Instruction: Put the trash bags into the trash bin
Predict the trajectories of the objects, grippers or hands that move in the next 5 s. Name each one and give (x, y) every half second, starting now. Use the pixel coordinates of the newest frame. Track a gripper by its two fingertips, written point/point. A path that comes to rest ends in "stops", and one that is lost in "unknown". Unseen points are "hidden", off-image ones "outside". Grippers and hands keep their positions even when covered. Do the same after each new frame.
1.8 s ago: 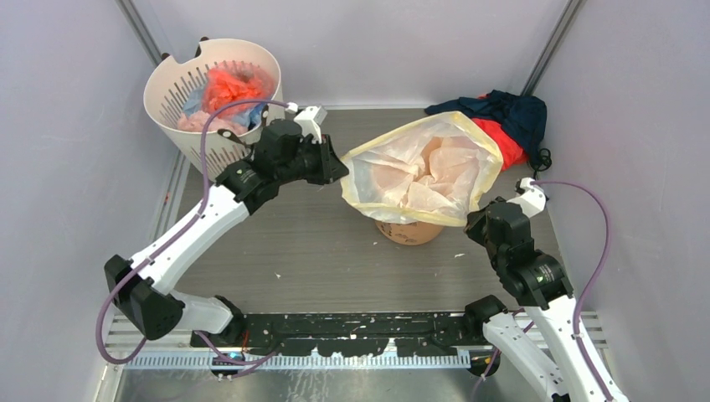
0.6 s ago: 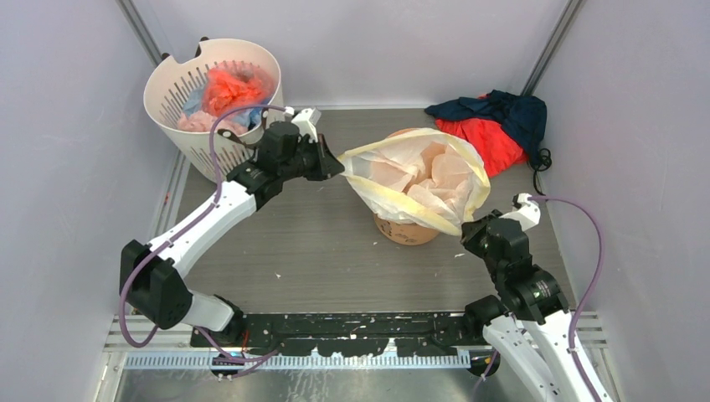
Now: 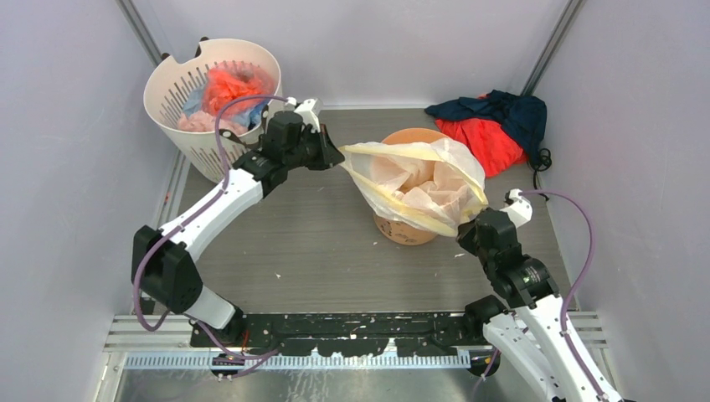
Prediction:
translucent trash bag with yellow hem: (418, 184) (420, 182) (422, 172) (420, 169) (418, 165) (416, 167) (415, 171) (414, 175) (412, 180) (409, 184) (406, 189)
robot's left gripper: (342, 156)/(343, 156) (349, 156)/(351, 156) (355, 146)/(360, 146) (361, 140)/(366, 140) (363, 128)/(368, 128) (365, 122)/(370, 122) (365, 133)/(370, 132) (368, 151)/(371, 150) (358, 177)/(361, 176) (354, 170)/(357, 169) (348, 175)/(351, 175)
robot's right gripper: (462, 227)/(462, 227) (468, 223)/(468, 223) (466, 196)/(483, 205) (449, 166)/(478, 172) (455, 133)/(489, 138) (482, 127)/(486, 128) (476, 156)/(478, 156) (467, 172)/(468, 173) (455, 189)/(463, 194) (455, 193)/(468, 202) (466, 187)/(484, 197)

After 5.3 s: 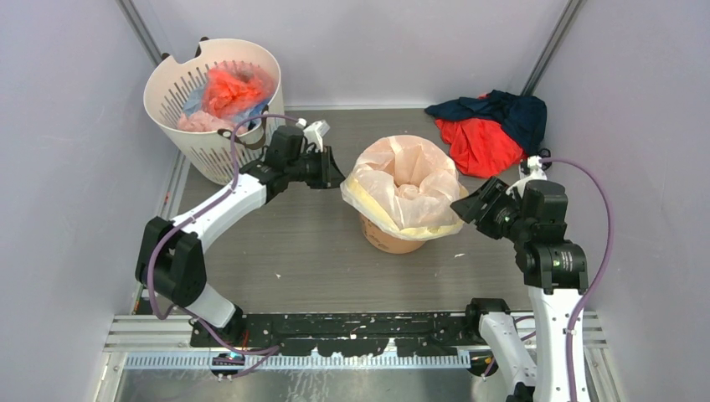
robot's left gripper: (345, 183)/(348, 183) (348, 185)/(351, 185) (348, 186)/(351, 186) (337, 189)/(341, 190) (334, 193)/(342, 193) (340, 190)/(354, 184) (349, 186)/(353, 184) (352, 185)/(353, 185) (352, 187)/(358, 184) (365, 191)/(366, 190) (366, 201)/(366, 201)
robot's right gripper: (453, 204)/(468, 214) (445, 221)/(460, 231) (450, 234)/(450, 235) (449, 237)/(449, 237) (449, 230)/(449, 230) stops

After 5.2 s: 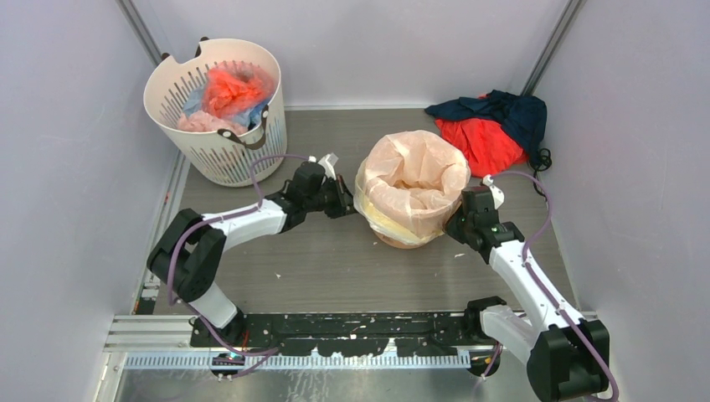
robot's left gripper: (364, 209)/(364, 209) (350, 192)/(354, 191) (357, 203)/(364, 200) (353, 195)/(361, 191) (354, 200)/(365, 194) (354, 198)/(366, 192) (356, 187)/(368, 180) (364, 187)/(368, 184) (368, 186)/(368, 186) (360, 194)/(360, 194) (357, 201)/(357, 200)

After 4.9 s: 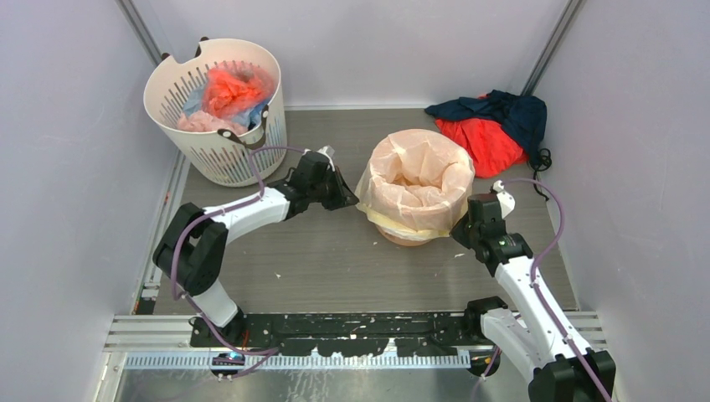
robot's left gripper: (357, 201)/(357, 201) (355, 201)/(356, 201) (356, 206)/(357, 205) (357, 202)/(361, 201) (352, 195)/(360, 192) (354, 194)/(362, 190) (354, 194)/(361, 191) (356, 193)/(363, 190) (358, 192)/(364, 189) (374, 208)/(380, 206) (389, 228)/(390, 228)
robot's right gripper: (455, 231)/(455, 231) (450, 237)/(450, 237) (453, 238)/(453, 238) (472, 199)/(497, 219) (451, 156)/(451, 156) (406, 174)/(406, 174) (412, 200)/(412, 200) (411, 223)/(411, 223) (410, 234)/(410, 234) stops

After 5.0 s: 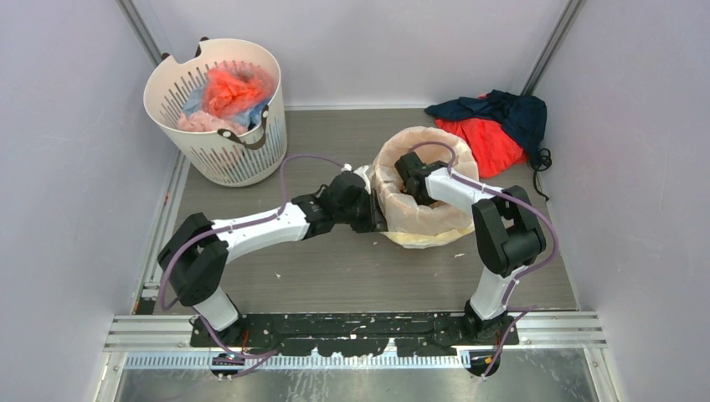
robot's left gripper: (389, 228)/(390, 228) (377, 243)/(377, 243) (372, 230)/(372, 230) (363, 232)/(368, 231) (362, 232)/(366, 232) (369, 232)/(385, 230) (390, 236)/(407, 233) (372, 251)/(389, 248) (368, 241)/(384, 239) (357, 239)/(374, 238) (346, 238)/(377, 238)
robot's right gripper: (408, 233)/(408, 233) (408, 232)/(408, 232) (408, 232)/(408, 232) (414, 217)/(414, 217) (418, 234)/(418, 234) (418, 234)/(418, 234) (416, 233)/(416, 233) (413, 231)/(419, 230) (415, 196)/(431, 196) (410, 194)/(431, 191) (404, 199)/(430, 192)

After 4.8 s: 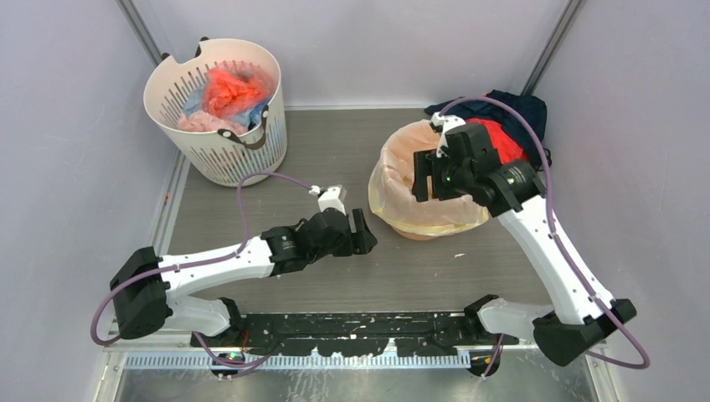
robot's left gripper: (351, 241)/(375, 239) (343, 235)/(374, 235) (337, 233)/(366, 232) (328, 228)/(358, 225) (341, 220)/(370, 213) (364, 205)/(377, 201) (374, 207)/(381, 205) (382, 205)/(383, 205) (393, 210)/(393, 210) (390, 227)/(391, 226) (374, 216)/(379, 214)
robot's right gripper: (414, 192)/(441, 186) (394, 210)/(418, 199) (401, 198)/(402, 198) (372, 180)/(385, 179) (401, 160)/(404, 160) (425, 194)/(425, 194) (418, 195)/(418, 195) (416, 195)/(416, 195) (415, 196)/(415, 196) (414, 206)/(414, 206) (421, 179)/(438, 181)

